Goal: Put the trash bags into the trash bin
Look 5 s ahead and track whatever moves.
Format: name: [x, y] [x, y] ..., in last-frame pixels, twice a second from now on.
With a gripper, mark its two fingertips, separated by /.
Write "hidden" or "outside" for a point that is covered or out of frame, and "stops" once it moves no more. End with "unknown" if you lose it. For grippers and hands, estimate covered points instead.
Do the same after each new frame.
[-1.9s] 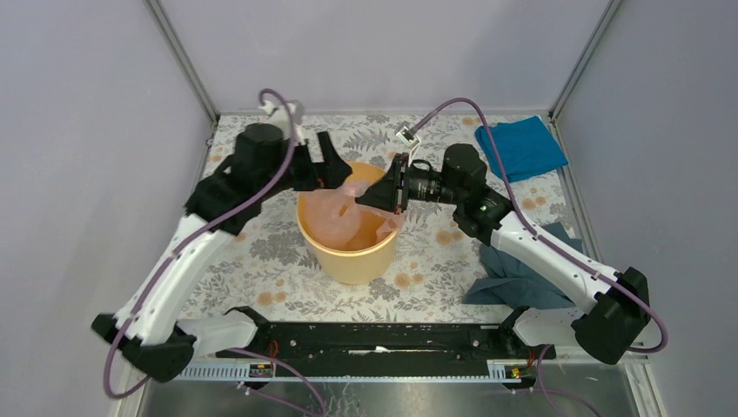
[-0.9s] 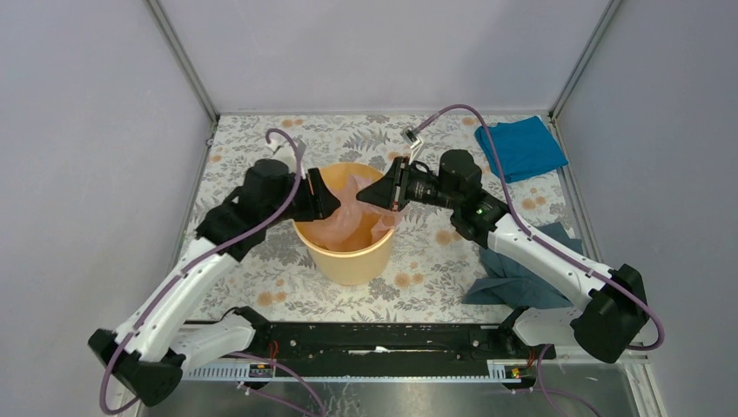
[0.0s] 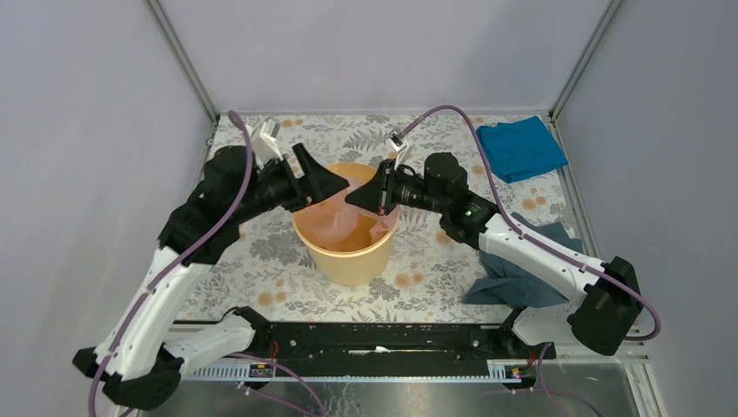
yellow trash bin: [345, 223] [345, 223] [345, 223] [345, 223] [345, 223] [345, 223] [358, 217] [365, 214] stops
pink plastic trash bag: [346, 214] [345, 215] [345, 215] [345, 214] [343, 212] [343, 208] [360, 200] [363, 197] [361, 196] [367, 195] [372, 195]
robot's left gripper: [326, 190]/[347, 181] [346, 183]/[357, 178] [348, 184]/[353, 182] [325, 186]/[325, 186] [309, 197]/[309, 197] [271, 224]/[271, 224] [303, 223]/[303, 223] [297, 209]/[299, 209] [270, 196]/[270, 196] [284, 212]/[312, 195] [328, 201]/[342, 182]
robot's right gripper: [346, 197]/[346, 197] [345, 202]/[345, 202] [345, 203]/[345, 203] [360, 204]/[371, 196] [353, 213]/[365, 199] [406, 175]/[407, 175] [420, 174]/[422, 173] [415, 185]/[436, 179] [415, 195]/[433, 191] [409, 198]/[424, 196] [408, 197]/[423, 195]

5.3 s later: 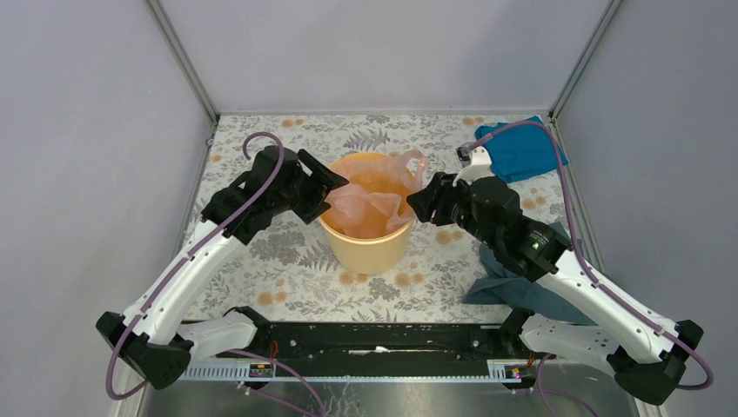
pink plastic trash bag: [372, 195] [370, 195] [363, 200] [358, 207] [365, 208] [361, 207] [359, 209] [357, 211] [361, 207] [363, 203] [365, 200]
robot's left gripper: [329, 203]/[345, 180] [326, 186]/[326, 186] [302, 229]/[302, 229] [296, 247]/[296, 247] [305, 239]/[305, 239] [273, 247]/[301, 236] [277, 205]/[314, 204] [265, 197]/[297, 189] [276, 194]/[302, 185] [294, 200]/[312, 198] [303, 178]/[303, 178]
robot's right gripper: [408, 197]/[423, 195] [420, 200]/[421, 200] [421, 219]/[421, 219] [425, 226]/[425, 226] [426, 226]/[431, 225] [423, 234]/[448, 221] [393, 213]/[419, 185] [384, 205]/[399, 187] [410, 162]/[410, 162] [398, 164]/[398, 164] [397, 154]/[397, 154]

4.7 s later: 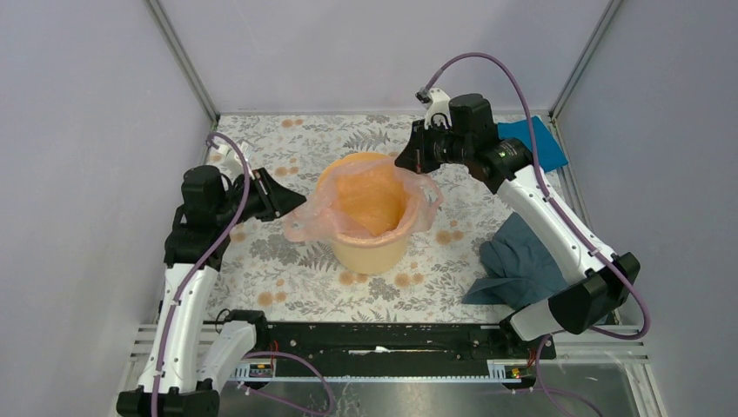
robot's left gripper: [302, 197]/[305, 196] [306, 175]/[306, 175] [310, 183]/[310, 183] [316, 194]/[316, 194] [316, 208]/[316, 208] [316, 211]/[316, 211] [313, 213]/[317, 209] [280, 221]/[303, 204] [312, 254]/[328, 234] [328, 241]/[329, 240] [330, 242]/[330, 242]
robot's right gripper: [397, 162]/[397, 162] [397, 152]/[397, 152] [394, 142]/[394, 142] [401, 162]/[401, 163] [421, 145]/[432, 158] [426, 163]/[439, 166] [415, 171]/[425, 178] [419, 178]/[420, 179] [420, 182]/[420, 182] [423, 194]/[423, 194] [420, 212]/[420, 212]

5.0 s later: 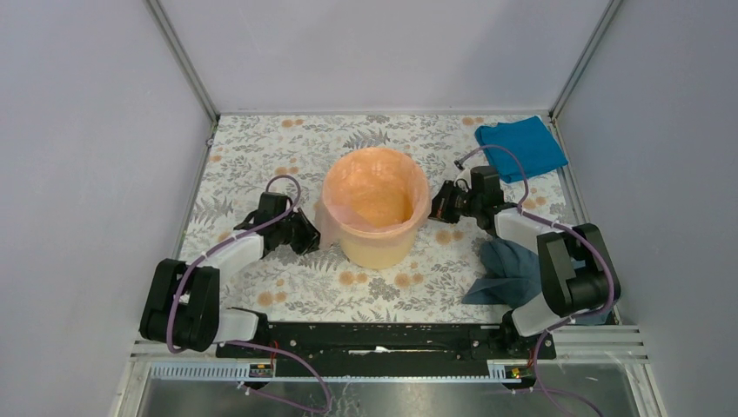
pink plastic trash bag: [375, 196] [375, 196] [374, 197] [372, 199] [372, 199] [371, 199] [371, 198] [371, 197] [371, 196] [371, 196] [359, 199]
robot's left gripper: [330, 242]/[330, 242] [305, 241]/[321, 228] [280, 199]/[307, 184] [302, 199]/[327, 188] [308, 203]/[332, 193] [310, 208]/[335, 198] [300, 207]/[327, 198] [303, 222]/[322, 216] [310, 235]/[324, 230] [323, 232]/[323, 232] [307, 245]/[320, 238]
robot's right gripper: [419, 213]/[419, 213] [442, 195]/[464, 201] [371, 164]/[404, 151] [362, 231]/[388, 213] [361, 244]/[385, 227] [357, 246]/[381, 230] [351, 213]/[380, 198] [364, 188]/[398, 174] [414, 162]/[450, 157] [403, 163]/[429, 165] [393, 175]/[411, 180]

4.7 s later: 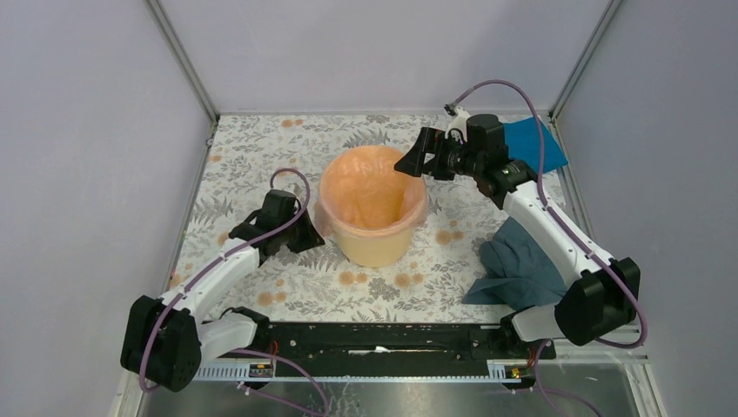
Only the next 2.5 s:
yellow trash bin: [371, 206] [351, 213] [282, 234] [235, 246] [224, 247] [223, 247]
pink plastic trash bag: [370, 196] [349, 203] [278, 225] [231, 238] [219, 240] [218, 240]
robot's left gripper: [323, 241]/[323, 241] [277, 234]/[301, 221] [208, 214]/[235, 199] [210, 218]/[239, 204] [179, 205]/[215, 190] [178, 175]/[215, 161]
robot's right gripper: [396, 166]/[418, 169] [386, 182]/[402, 187] [311, 209]/[332, 212] [237, 217]/[266, 216] [280, 181]/[312, 172] [447, 159]/[488, 148]

